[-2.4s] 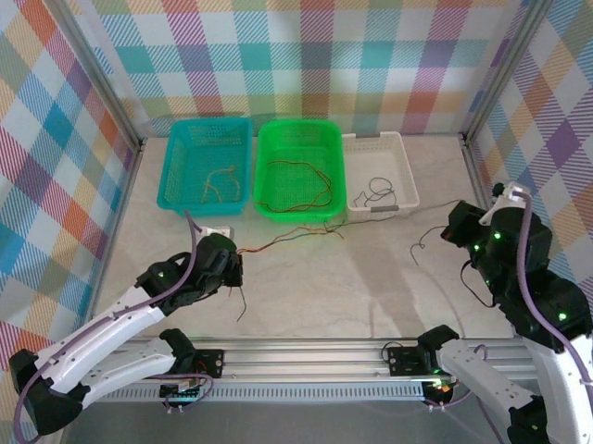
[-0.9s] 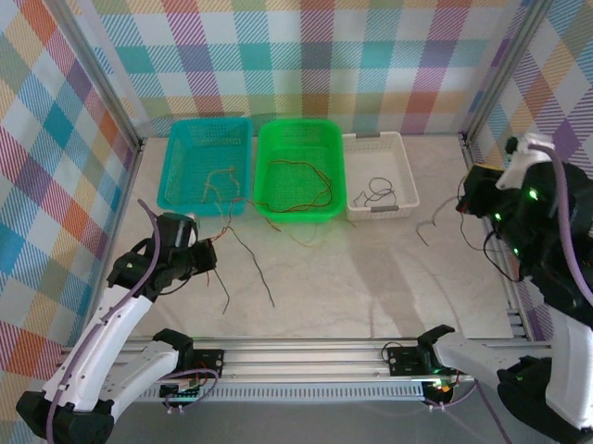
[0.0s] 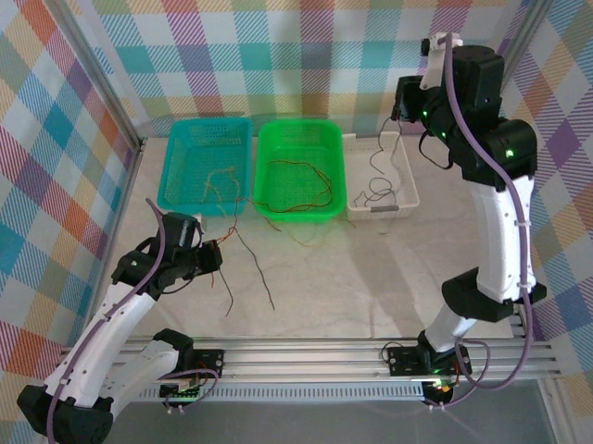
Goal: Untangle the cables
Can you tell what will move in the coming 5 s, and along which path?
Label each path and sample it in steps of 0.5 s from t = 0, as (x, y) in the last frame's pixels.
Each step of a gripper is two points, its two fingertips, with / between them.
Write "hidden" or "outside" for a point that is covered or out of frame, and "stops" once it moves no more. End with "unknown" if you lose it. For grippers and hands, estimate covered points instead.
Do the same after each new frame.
black cable: (384, 148) (387, 135) (383, 148) (374, 169) (375, 178) (376, 185) stops
black cable: (240, 264) (241, 264) (241, 264) (241, 264) (242, 262) (243, 261) (244, 261) (247, 261) (264, 279) (265, 279) (266, 284)
red cable: (238, 225) (238, 225) (238, 225) (239, 225) (240, 226) (241, 227) (242, 227) (246, 230) (261, 241) (264, 248) (265, 252)
yellow cable: (271, 228) (271, 228) (271, 228) (271, 228) (271, 228) (271, 228) (272, 228) (274, 228) (281, 230) stops
robot's left gripper: (218, 256)/(218, 256) (219, 256)/(219, 256) (219, 256)/(219, 256) (220, 256)/(221, 256) (222, 257)/(223, 257) (223, 257)/(224, 257) (224, 257)/(224, 257) (231, 259)/(232, 259) (252, 268)/(252, 268) (257, 265)/(257, 265) (261, 267)/(261, 267)
robot's right gripper: (406, 82)/(407, 82) (404, 69)/(405, 69) (399, 69)/(400, 70) (382, 117)/(383, 117) (378, 147)/(378, 147) (375, 166)/(376, 167) (371, 169)/(379, 172) (368, 149)/(386, 156) (297, 249)/(311, 247) (288, 250)/(302, 250) (279, 246)/(292, 247)

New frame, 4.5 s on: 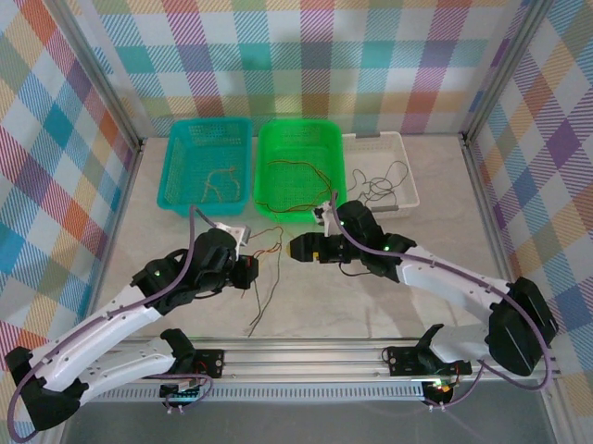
black cable: (265, 279) (266, 284) (263, 288) (264, 288) (267, 280) (273, 262) (279, 247) (285, 244) (282, 250) (282, 253) (281, 259)
red cable: (264, 248) (265, 252) (262, 256) (263, 256) (267, 250) (278, 236) (288, 225) (293, 228) (287, 233) (283, 235) (272, 232)
yellow cable: (283, 232) (283, 232) (280, 232) (281, 233) (285, 236) (294, 244) (303, 251) (309, 260) (304, 269) (302, 271) (300, 275)
robot's left gripper: (257, 265)/(257, 265) (261, 267)/(261, 267) (264, 267)/(265, 267) (263, 267)/(264, 267) (264, 266)/(264, 266) (265, 266)/(265, 266) (264, 266)/(271, 267) (260, 262)/(276, 266) (278, 268)/(288, 270) (289, 270)/(296, 273) (290, 270)/(290, 270)
robot's right gripper: (287, 250)/(302, 250) (279, 246)/(292, 247) (280, 247)/(291, 251) (282, 241)/(285, 243) (278, 239)/(287, 245) (273, 243)/(277, 245) (293, 240)/(294, 240) (297, 245)/(297, 245) (291, 252)/(291, 252) (289, 255)/(289, 254) (289, 254)/(294, 253)

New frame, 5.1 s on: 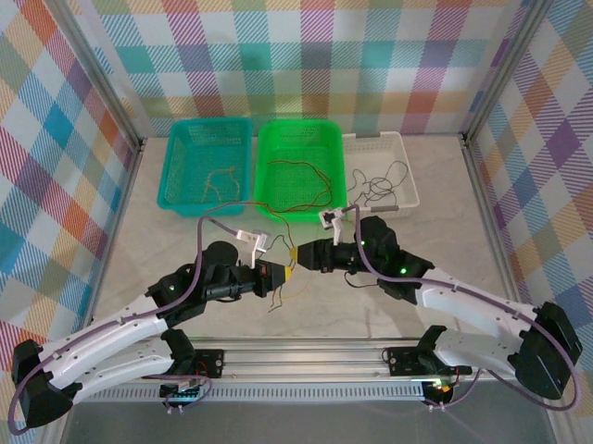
black cable: (281, 260) (280, 261) (276, 260) (266, 252) (251, 242) (237, 231) (263, 208) (315, 177) (367, 146) (387, 150) (386, 169)
red cable: (270, 231) (270, 231) (281, 235) (299, 235) (322, 233) (346, 232) (365, 231) (383, 230) (400, 229) (409, 228) (411, 228)
yellow cable: (299, 276) (298, 276) (304, 275) (313, 273) (325, 269) (337, 265) (348, 264) (357, 265) (367, 265) (372, 266) (374, 266)
robot's left gripper: (290, 271)/(290, 271) (289, 270)/(289, 270) (285, 268)/(285, 268) (277, 269)/(277, 269) (262, 266)/(262, 266) (250, 248)/(250, 248) (255, 208)/(255, 208) (320, 164)/(320, 164) (386, 126)/(386, 126) (411, 134)/(411, 134) (400, 166)/(400, 166)
robot's right gripper: (290, 252)/(296, 251) (289, 252)/(297, 251) (296, 249)/(297, 248) (315, 245)/(316, 244) (338, 241)/(339, 241) (361, 245)/(362, 245) (364, 251)/(364, 251) (394, 252)/(395, 252) (407, 256)/(408, 256) (411, 259)/(412, 259) (411, 260)/(412, 260)

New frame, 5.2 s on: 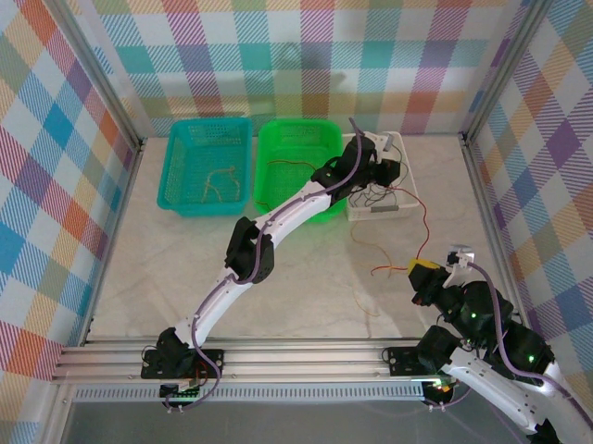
red cable: (411, 228) (411, 227) (409, 221) (393, 215) (378, 209) (367, 205) (372, 203) (388, 210) (371, 207) (347, 201) (306, 180)
yellow cable: (374, 266) (374, 266) (372, 262) (363, 261) (353, 260) (346, 260) (338, 259) (293, 231) (247, 197) (202, 164) (234, 154)
robot's left gripper: (397, 167)/(399, 167) (380, 166)/(388, 167) (353, 172)/(370, 174) (355, 234)/(367, 246) (316, 260)/(330, 274) (323, 261)/(334, 271) (316, 259)/(316, 259) (239, 207)/(239, 207) (163, 147)/(164, 147) (136, 105)/(137, 105) (173, 90)/(173, 90)
robot's right gripper: (411, 260)/(412, 260) (411, 260)/(412, 260) (410, 252)/(410, 252) (395, 236)/(395, 236) (383, 232)/(384, 232) (372, 235)/(372, 235) (377, 233)/(378, 233) (392, 239)/(393, 239) (387, 241)/(388, 241) (362, 223)/(363, 223) (310, 182)/(310, 182)

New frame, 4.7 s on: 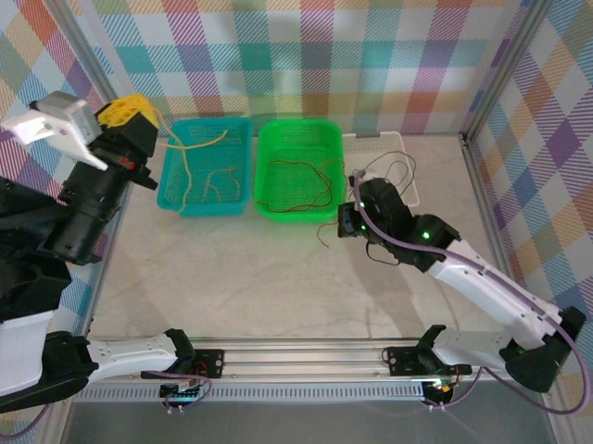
red cable: (337, 199) (295, 174) (294, 175) (298, 178) (303, 180) stops
yellow cable: (184, 151) (243, 153) (209, 143) (221, 129) (233, 116) (227, 123) (221, 131) (220, 146) (221, 166) (223, 177) (225, 181)
robot's left gripper: (150, 97)/(151, 97) (177, 88)/(178, 89) (178, 66)/(179, 66) (177, 42)/(177, 42) (189, 23)/(189, 23) (165, 9)/(166, 9) outside (171, 66)/(171, 66) (193, 127)/(194, 127) (205, 171)/(205, 171) (194, 189)/(216, 178)
robot's right gripper: (342, 209)/(343, 209) (306, 166)/(307, 166) (297, 164)/(298, 164) (299, 178)/(304, 178) (300, 188)/(316, 187) (302, 172)/(323, 170) (303, 176)/(324, 174) (311, 197)/(332, 195) (322, 206)/(352, 204) (342, 211)/(373, 209) (358, 223)/(391, 223)

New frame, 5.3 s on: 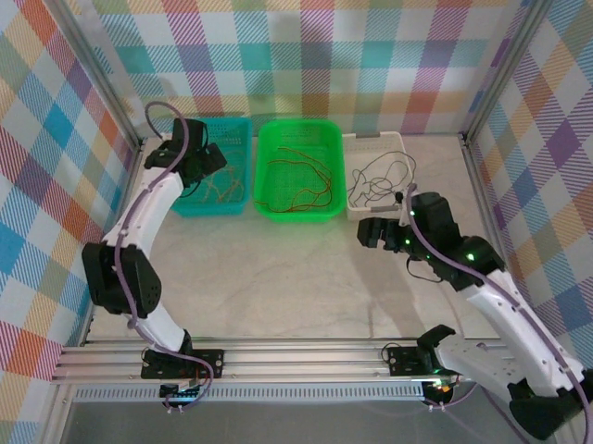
robot's left gripper: (182, 177)/(212, 160) (175, 190)/(206, 170) (182, 189)/(211, 170) (182, 189)/(212, 169) (185, 189)/(214, 169) (185, 189)/(214, 169) (186, 189)/(215, 170) (187, 190)/(216, 171) stops
robot's right gripper: (363, 226)/(397, 228) (369, 193)/(402, 202) (380, 174)/(405, 184) (381, 183)/(408, 191) (379, 189)/(397, 194) (370, 178)/(379, 179) (396, 160)/(419, 167) (398, 157)/(418, 166) (395, 152)/(409, 160) (394, 156)/(401, 161) (399, 153)/(404, 157)

